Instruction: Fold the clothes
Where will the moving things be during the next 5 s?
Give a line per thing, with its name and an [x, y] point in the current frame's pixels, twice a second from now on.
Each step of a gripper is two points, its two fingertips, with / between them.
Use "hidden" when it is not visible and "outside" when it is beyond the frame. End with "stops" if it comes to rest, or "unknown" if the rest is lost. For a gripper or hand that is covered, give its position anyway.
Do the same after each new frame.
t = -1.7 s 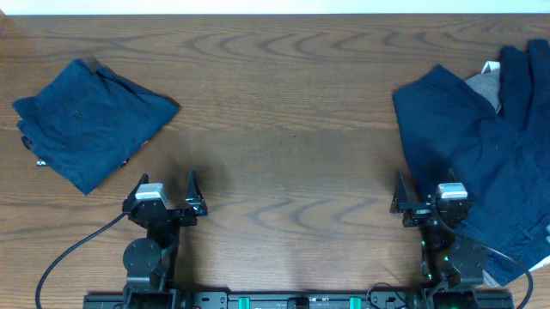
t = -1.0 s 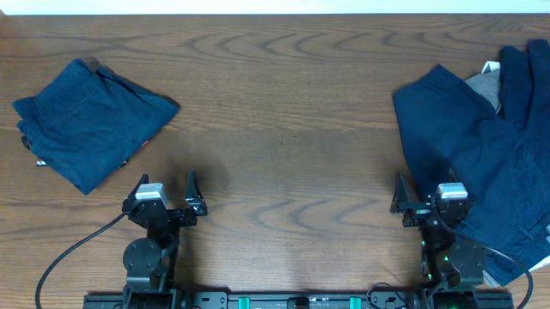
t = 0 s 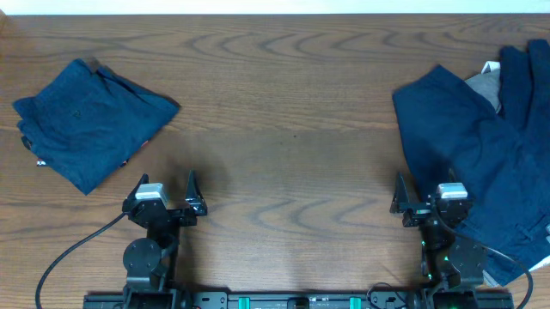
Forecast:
navy blue shorts: [486, 156] [486, 156] [486, 156] [486, 156] [486, 156] [491, 153] [485, 143] [434, 126] [387, 113] stops
grey shorts: [500, 172] [500, 172] [500, 172] [500, 172] [500, 172] [500, 172] [493, 172] [475, 172] [461, 172] stops
robot's left gripper: [148, 176]/[192, 172] [148, 176]/[192, 173] [149, 177]/[193, 174] [150, 180]/[195, 175] [165, 179]/[206, 174] [166, 179]/[207, 174] [166, 173]/[207, 169] [165, 166]/[207, 162] [165, 165]/[207, 160] [221, 163]/[253, 152] [304, 178]/[333, 172]
robot's right gripper: [399, 173]/[447, 170] [399, 173]/[447, 170] [393, 175]/[438, 170] [394, 159]/[440, 158] [393, 154]/[432, 155] [419, 160]/[419, 160] [460, 99]/[460, 99] [348, 63]/[363, 59] [396, 117]/[440, 130] [448, 146]/[489, 170] [446, 146]/[486, 170]

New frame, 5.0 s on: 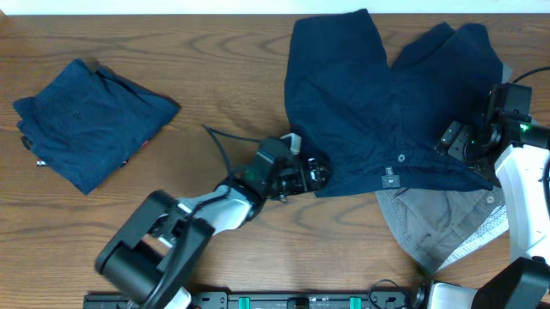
navy blue shorts: [387, 113] [374, 113] [321, 105] [304, 108] [294, 111] [289, 111] [281, 110] [281, 115] [281, 121] [281, 125] [281, 126]
grey shorts: [459, 172] [444, 175] [408, 182] [404, 182] [402, 182] [401, 182] [402, 184] [434, 183] [467, 182] [481, 183] [484, 185]
robot's left gripper: [304, 178]/[333, 172] [314, 180]/[314, 180] [194, 105]/[201, 102] [201, 168]/[230, 149] [283, 187]/[313, 175] [322, 193]/[323, 193] [255, 177]/[255, 176] [255, 182]/[256, 181] [273, 205]/[273, 204] [261, 216]/[262, 216] [261, 217]/[262, 217]
robot's right gripper: [446, 146]/[486, 170] [445, 146]/[486, 169] [444, 145]/[485, 169] [426, 143]/[459, 156] [402, 143]/[435, 150] [407, 145]/[438, 151] [388, 161]/[395, 161] [348, 146]/[351, 146] [465, 147]/[475, 152] [484, 140]/[501, 156] [408, 153]/[430, 160]

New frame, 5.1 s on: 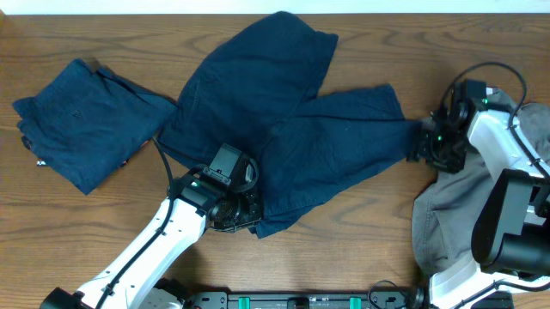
navy blue shorts: [281, 126] [282, 137] [283, 144] [282, 145] [291, 146] [313, 149] [326, 151] [328, 144] [311, 118] stops
robot's left gripper: [261, 217]/[261, 217] [249, 239]/[250, 239] [251, 236]/[252, 236] [245, 237]/[258, 234] [237, 256]/[271, 232] [237, 229]/[266, 201] [207, 174]/[226, 150] [215, 129]/[216, 129] [192, 98]/[214, 77] [195, 183]/[226, 158] [224, 213]/[256, 187]
robot's right gripper: [410, 159]/[432, 167] [457, 178]/[478, 194] [404, 167]/[429, 181] [413, 175]/[413, 175] [427, 153]/[427, 153] [453, 171]/[453, 171] [466, 172]/[466, 172] [464, 175]/[464, 175] [431, 167]/[431, 167] stops

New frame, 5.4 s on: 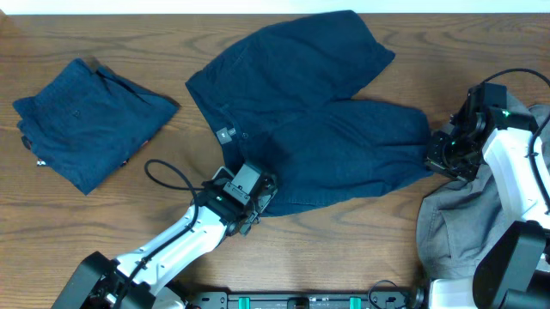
navy blue shorts: [307, 118] [301, 130] [296, 142] [297, 136] [288, 131] [280, 130] [282, 130] [289, 130] [284, 141] [267, 157] [271, 164]
robot's left gripper: [250, 214]/[269, 189] [245, 215]/[246, 214] [230, 212]/[231, 212] [205, 170]/[206, 170] [189, 153]/[192, 150] [172, 142]/[183, 122] [177, 193]/[197, 160] [199, 175]/[212, 157] [208, 192]/[209, 191] [200, 155]/[201, 155] [213, 155]/[214, 154]
robot's right gripper: [429, 166]/[431, 167] [432, 173]/[432, 173] [449, 162]/[449, 162] [410, 95]/[410, 95] [355, 74]/[355, 74] [329, 80]/[341, 78] [357, 120]/[371, 120] [371, 97]/[390, 98] [331, 142]/[332, 141] [261, 195]/[261, 195] [281, 176]/[284, 174]

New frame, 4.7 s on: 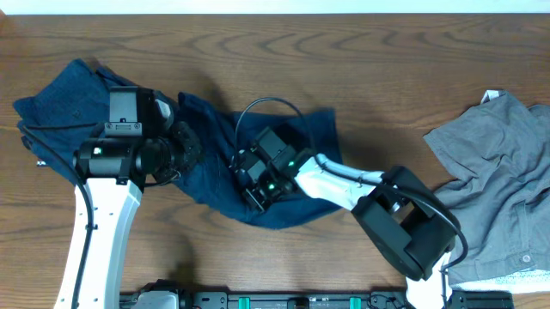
navy blue shorts: [260, 163] [279, 165] [292, 163] [300, 167] [312, 167] [315, 167] [313, 169] [311, 164] [311, 162] [314, 163] [306, 155]
robot's left gripper: [202, 151]/[203, 151] [217, 156]/[218, 155] [238, 151]/[239, 150] [294, 145]/[294, 145] [324, 143]/[334, 139] [274, 95]/[294, 89] [261, 124]/[279, 119] [254, 201]/[267, 196] [246, 149]/[280, 137] [256, 145]/[288, 139] [299, 147]/[300, 147]
robot's right gripper: [243, 203]/[245, 200] [326, 152]/[330, 150] [354, 177]/[356, 177] [330, 186]/[332, 186] [361, 180]/[368, 180] [347, 149]/[355, 149] [329, 206]/[337, 205] [354, 148]/[360, 148] [348, 151]/[364, 151] [348, 155]/[365, 155] [349, 157]/[367, 158]

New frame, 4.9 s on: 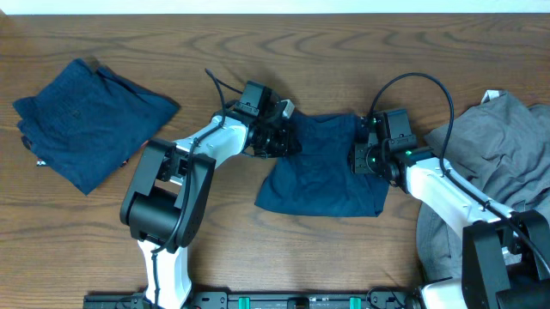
navy blue shorts: [325, 167] [228, 109] [111, 94] [102, 108] [95, 118] [90, 118] stops
robot's left gripper: [299, 148]/[300, 148] [228, 97]/[229, 97] [59, 97]/[60, 96] [30, 151]/[50, 114] [10, 149]/[35, 108] [160, 151]/[200, 137] [177, 168]/[224, 167] [159, 188]/[207, 188] stops
robot's right gripper: [349, 156]/[366, 156] [369, 144]/[389, 144] [372, 146]/[392, 147] [372, 149]/[393, 149] [370, 147]/[395, 147] [365, 159]/[392, 160] [388, 154]/[430, 157] [401, 167]/[448, 170] [402, 171]/[449, 176] [401, 178]/[449, 178] [394, 174]/[441, 170]

